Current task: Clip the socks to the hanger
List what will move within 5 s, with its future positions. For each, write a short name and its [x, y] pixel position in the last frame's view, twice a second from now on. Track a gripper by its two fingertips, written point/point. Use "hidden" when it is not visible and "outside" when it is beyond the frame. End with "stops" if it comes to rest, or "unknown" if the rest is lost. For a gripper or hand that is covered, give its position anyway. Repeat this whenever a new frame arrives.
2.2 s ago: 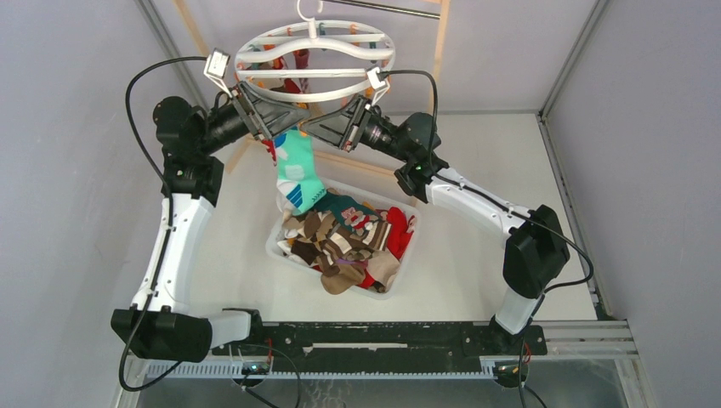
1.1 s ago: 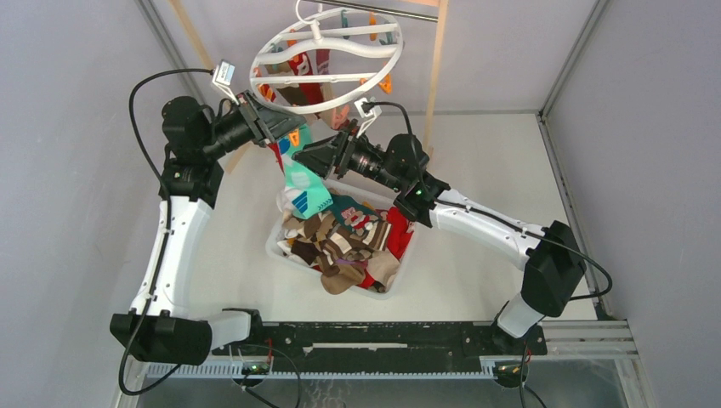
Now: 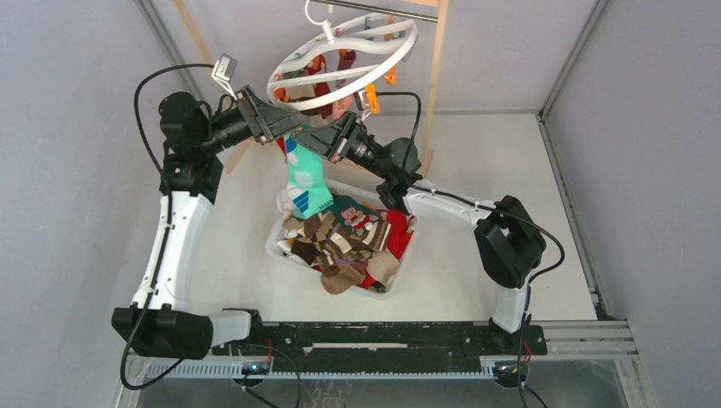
white round clip hanger: [341, 63] [347, 61] [347, 62] [347, 62] [346, 61] [340, 62] [334, 63] [328, 64] stops
mint green patterned sock: [306, 172] [309, 170] [309, 169] [309, 168] [308, 167] [302, 163] [296, 159] [291, 156] [293, 149] [295, 141] [289, 145]
robot's left gripper: [305, 118]/[308, 117] [267, 117]/[287, 114] [270, 119]/[285, 116] [276, 109]/[286, 107] [281, 112]/[293, 109] [285, 110]/[286, 110] [276, 99]/[276, 99] stops
robot's right gripper: [293, 132]/[293, 132] [295, 131]/[295, 131] [281, 124]/[281, 124] [282, 126]/[282, 126] [283, 125]/[283, 125] [281, 128]/[284, 126] [301, 169]/[307, 165] [286, 162]/[287, 162] [277, 134]/[284, 132] [273, 116]/[285, 110] [292, 176]/[312, 162]

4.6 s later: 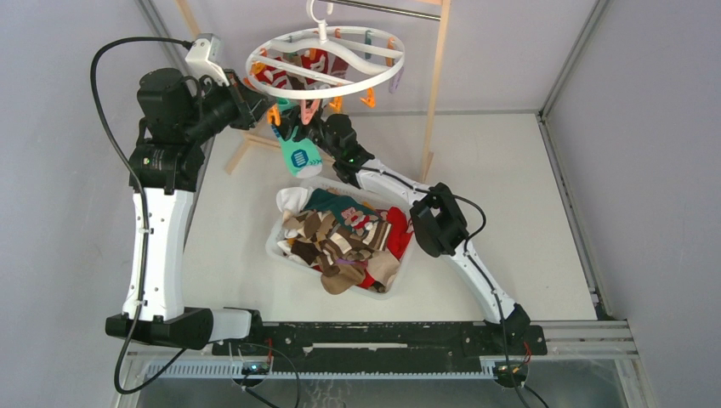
mint green patterned sock: [295, 141] [287, 146] [280, 151] stops
dark teal Christmas sock: [346, 213] [346, 213] [346, 213] [346, 213] [346, 213] [346, 213] [342, 207] [332, 197] [315, 219] [317, 242] [329, 243]
robot's right gripper: [273, 115]/[285, 110] [292, 177]/[313, 163] [331, 177]/[358, 164] [375, 204]/[398, 201] [363, 228]/[380, 222] [355, 230]/[372, 231] [359, 220]/[367, 223] [352, 194]/[352, 194] [305, 193]/[305, 193] [342, 219]/[342, 219] [375, 224]/[383, 219]

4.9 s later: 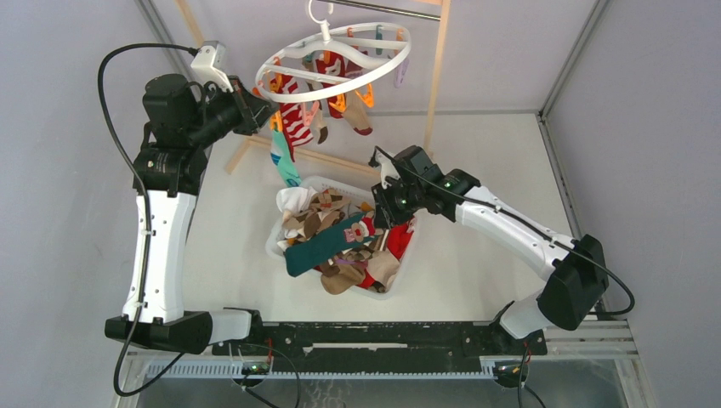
dark teal Christmas sock: [329, 243] [330, 243] [331, 242] [331, 242] [331, 242] [331, 242] [334, 238] [329, 225] [315, 211] [306, 202] [304, 200]
robot's right gripper: [375, 226]/[380, 223] [390, 196]/[420, 191] [372, 235]/[386, 240] [362, 231]/[372, 238] [367, 239]/[378, 247] [371, 223]/[378, 230] [373, 226]/[375, 228] [357, 190]/[357, 190] [309, 187]/[309, 187] [296, 171]/[296, 171] [289, 162]/[289, 162]

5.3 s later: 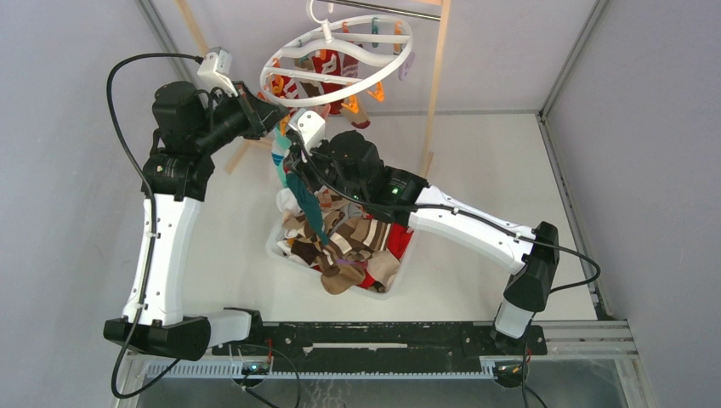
dark teal Christmas sock: [304, 198] [301, 191] [300, 184] [298, 178] [296, 172] stops
robot's left gripper: [286, 109]/[286, 109] [286, 109]/[286, 109] [286, 109]/[286, 109] [286, 109]/[286, 109] [286, 109]/[286, 109] [286, 109]/[286, 109] [286, 108]/[286, 108] [285, 108]/[286, 108] [279, 109]/[291, 109] [261, 116]/[290, 118] [279, 165]/[297, 167]
robot's right gripper: [288, 162]/[288, 162] [289, 150]/[289, 150] [286, 144]/[286, 144] [290, 138]/[290, 138] [292, 136]/[292, 136] [295, 133]/[295, 133] [296, 132]/[296, 132] [293, 132]/[293, 132] [293, 131]/[293, 131] [295, 129]/[295, 129] [291, 134]/[291, 134]

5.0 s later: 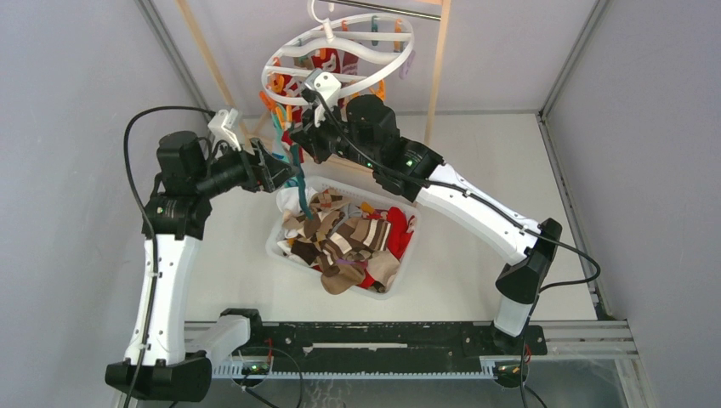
dark teal Christmas sock: [299, 170] [294, 171] [291, 169] [288, 170] [286, 170] [283, 170] [283, 170] [283, 170] [283, 168] [298, 154] [282, 156]
robot's left gripper: [277, 164]/[296, 167] [291, 161]/[291, 161] [288, 162]/[288, 162] [287, 165]/[287, 165] [284, 166]/[284, 166] [281, 166]/[281, 166] [281, 167]/[281, 167] [281, 167]/[281, 167] [275, 165]/[282, 166] [250, 144]/[275, 148] [268, 119]/[290, 126]
robot's right gripper: [291, 133]/[291, 133] [284, 143]/[302, 127] [334, 119]/[355, 107] [320, 124]/[337, 115] [309, 135]/[325, 126] [306, 131]/[320, 122] [315, 127]/[321, 119] [316, 116]/[317, 112] [312, 115]/[312, 115] [302, 115]/[302, 115] [300, 114]/[300, 114]

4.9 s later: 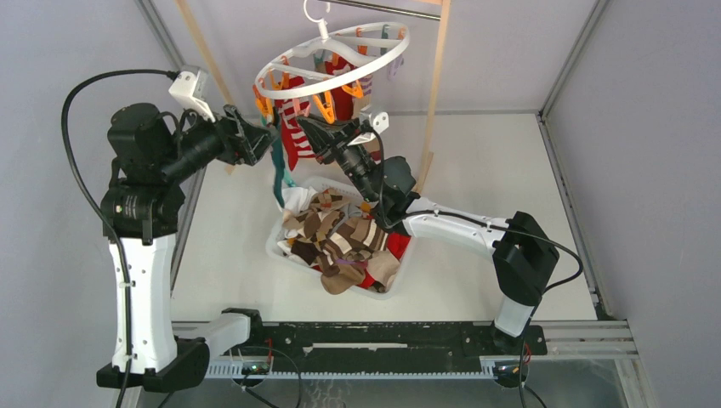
dark teal Christmas sock: [278, 159] [290, 150] stops
brown sock with white stripes: [368, 234] [368, 234] [368, 234] [368, 234] [368, 234] [368, 234] [368, 234] [368, 234] [371, 217] [377, 202] [389, 228]
robot's left gripper: [252, 124]/[276, 130] [284, 114]/[304, 121] [287, 104]/[305, 112] [294, 105]/[308, 111] [299, 105]/[299, 105] [299, 106]/[299, 106] [299, 107]/[299, 107] stops
robot's right gripper: [301, 115]/[301, 115] [299, 115]/[299, 115] [297, 115]/[297, 115] [298, 115]/[298, 115] [291, 136]/[311, 121] [347, 189]/[376, 172] [378, 223]/[401, 214] [370, 240]/[391, 237] [380, 229]/[380, 229] [380, 203]/[380, 203] [424, 216]/[424, 216]

